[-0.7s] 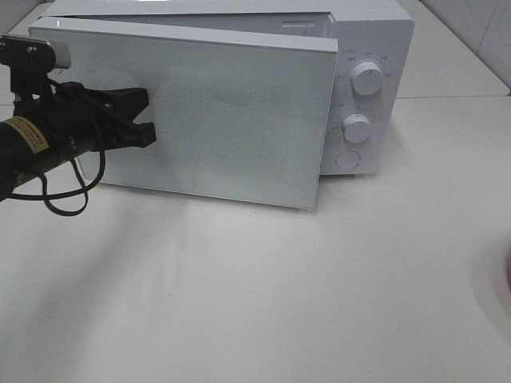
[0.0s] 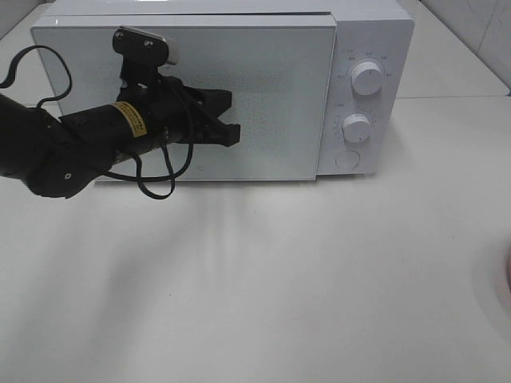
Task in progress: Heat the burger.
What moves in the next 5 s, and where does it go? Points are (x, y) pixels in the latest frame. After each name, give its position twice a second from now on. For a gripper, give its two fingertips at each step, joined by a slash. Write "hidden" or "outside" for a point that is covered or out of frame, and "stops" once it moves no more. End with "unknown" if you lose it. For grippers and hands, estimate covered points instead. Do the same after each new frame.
black robot gripper: (231, 99)/(239, 134) (263, 92)/(278, 122) (298, 82)/(321, 107) (251, 152)/(270, 161) (93, 218)/(161, 265) (24, 183)/(67, 220) outside outside outside outside outside

